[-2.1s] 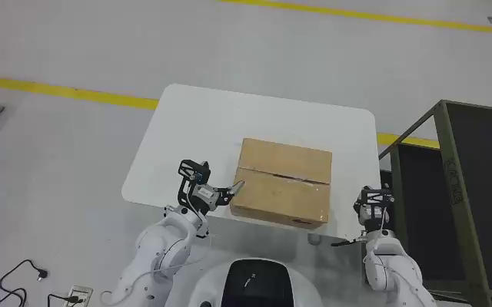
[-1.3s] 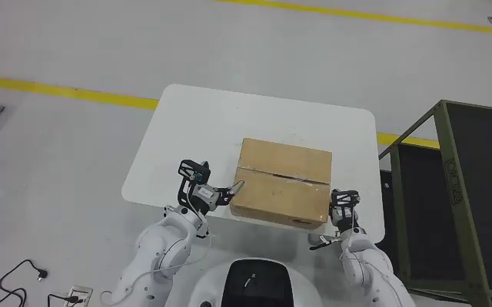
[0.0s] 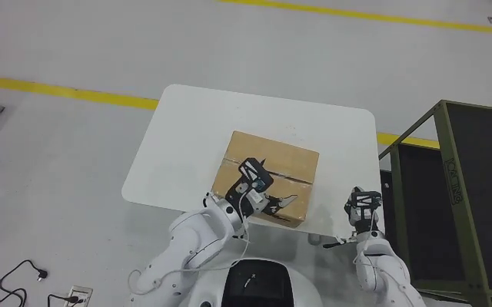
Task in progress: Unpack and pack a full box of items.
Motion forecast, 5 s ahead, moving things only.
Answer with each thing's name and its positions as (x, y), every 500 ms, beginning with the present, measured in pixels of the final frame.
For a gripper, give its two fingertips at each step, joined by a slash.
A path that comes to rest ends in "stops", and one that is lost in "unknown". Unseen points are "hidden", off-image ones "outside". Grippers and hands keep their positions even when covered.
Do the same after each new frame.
clear packing tape strip: (264, 170) (264, 170) (264, 170) (264, 170) (264, 170) (264, 170) (263, 170) (259, 169) (250, 165) (238, 161) (227, 157)
robot's left gripper: (261, 158)/(298, 200) (263, 158)/(299, 199) (279, 152)/(309, 194) (276, 153)/(300, 193) (273, 156)/(298, 194) (274, 153)/(295, 189) (279, 162)/(289, 180) (283, 169)/(283, 170) (275, 158)/(275, 158) (254, 148)/(254, 148) (224, 136)/(224, 136)
robot's right gripper: (352, 188)/(352, 188) (356, 188)/(356, 188) (362, 188)/(362, 188) (366, 190)/(366, 190) (365, 190)/(366, 190) (364, 191)/(365, 191) (365, 191)/(366, 191) (364, 191)/(365, 191) (359, 188)/(359, 188) (348, 184)/(349, 184) (343, 187)/(343, 187)

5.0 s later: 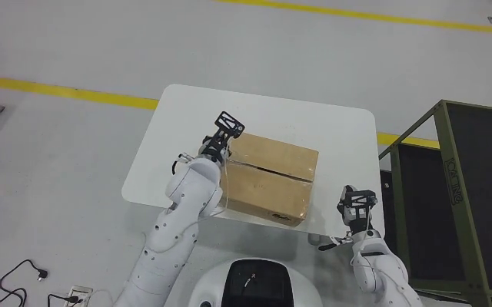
clear packing tape strip: (227, 157) (214, 155) (202, 153) (189, 153) (178, 153) hidden hidden hidden hidden hidden hidden
robot's left gripper: (224, 136)/(224, 136) (192, 128)/(192, 128) (173, 131)/(173, 132) (165, 133)/(165, 134) (157, 131)/(170, 136) (129, 133)/(174, 143) (187, 136)/(227, 150) (203, 133)/(242, 150) (212, 135)/(251, 157) (243, 136)/(272, 171) (246, 137)/(270, 173)
robot's right gripper: (343, 187)/(343, 187) (343, 187)/(344, 187) (344, 188)/(344, 188) (344, 189)/(345, 189) (345, 189)/(345, 188) (344, 188)/(345, 188) (330, 188)/(348, 183) (307, 212)/(339, 190) (312, 203)/(346, 184) (315, 201)/(349, 184) (317, 202)/(352, 187)

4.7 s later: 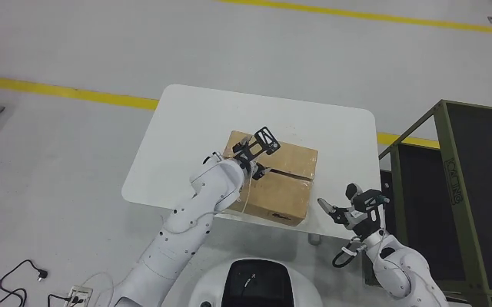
robot's left gripper: (244, 136)/(270, 172) (248, 136)/(271, 172) (243, 135)/(265, 171) (246, 136)/(267, 173) (246, 115)/(271, 150) (250, 90)/(277, 126) (249, 68)/(279, 102) (256, 89)/(281, 125) (250, 116)/(278, 153) (256, 130)/(281, 167) (254, 132)/(276, 169)
robot's right gripper: (316, 202)/(350, 186) (317, 203)/(351, 187) (317, 202)/(350, 188) (317, 202)/(350, 188) (321, 202)/(354, 188) (319, 199)/(349, 185) (320, 202)/(350, 189) (325, 192)/(356, 179) (323, 193)/(354, 181) (332, 186)/(360, 182) (321, 180)/(321, 180)

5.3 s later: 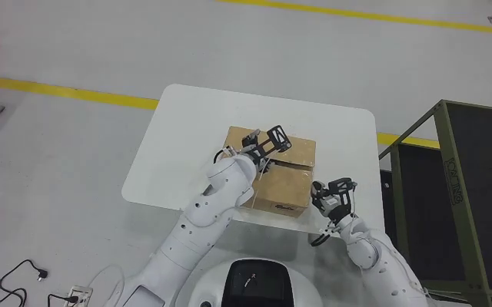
brown cardboard box: (266, 171) (266, 171) (266, 171) (266, 173) (267, 178) (271, 181) (274, 182) (274, 181) (273, 179) (272, 176) (273, 171)
robot's left gripper: (252, 129)/(274, 166) (253, 129)/(272, 166) (255, 129)/(271, 160) (265, 140)/(266, 143) (266, 141)/(268, 144) (270, 139)/(271, 142) (272, 143)/(273, 146) (272, 144)/(273, 148) (269, 127)/(275, 146) (266, 96)/(285, 136) (268, 91)/(288, 129)
robot's right gripper: (308, 185)/(309, 184) (308, 185)/(308, 185) (307, 184)/(308, 184) (313, 180)/(313, 180) (321, 179)/(322, 179) (325, 178)/(326, 178) (333, 179)/(333, 179) (316, 191)/(316, 191) (313, 196)/(314, 196) (316, 194)/(318, 194) (326, 190)/(329, 189)

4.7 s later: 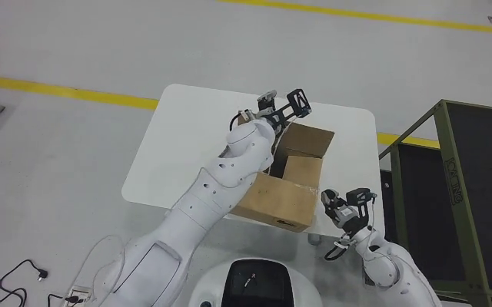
robot's left gripper: (268, 90)/(287, 130) (268, 93)/(287, 130) (266, 97)/(287, 132) (268, 94)/(292, 128) (264, 90)/(291, 123) (256, 105)/(284, 141) (236, 111)/(270, 145) (208, 115)/(248, 142) stops
robot's right gripper: (319, 193)/(321, 192) (329, 190)/(331, 189) (333, 189)/(337, 188) (336, 188)/(341, 187) (334, 185)/(339, 184) (334, 183)/(337, 182) (333, 179)/(334, 179) (321, 155)/(321, 155) (309, 132)/(310, 132) (309, 125)/(309, 125) (308, 125)/(309, 125)

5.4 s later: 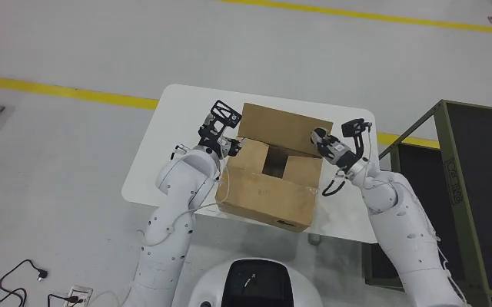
robot's left gripper: (208, 115)/(248, 142) (214, 121)/(252, 150) (212, 125)/(251, 154) (212, 125)/(251, 154) (212, 125)/(251, 154) (204, 125)/(244, 151) (192, 123)/(234, 146) (189, 123)/(231, 146) (192, 122)/(234, 145) (191, 119)/(233, 142) (187, 119)/(230, 142)
robot's right gripper: (310, 133)/(310, 133) (319, 174)/(319, 174) (319, 176)/(320, 176) (309, 179)/(309, 179) (305, 181)/(311, 176) (303, 188)/(309, 181) (302, 195)/(307, 187) (300, 200)/(310, 189) (299, 197)/(300, 197) (310, 175)/(310, 175) (306, 187)/(306, 187)

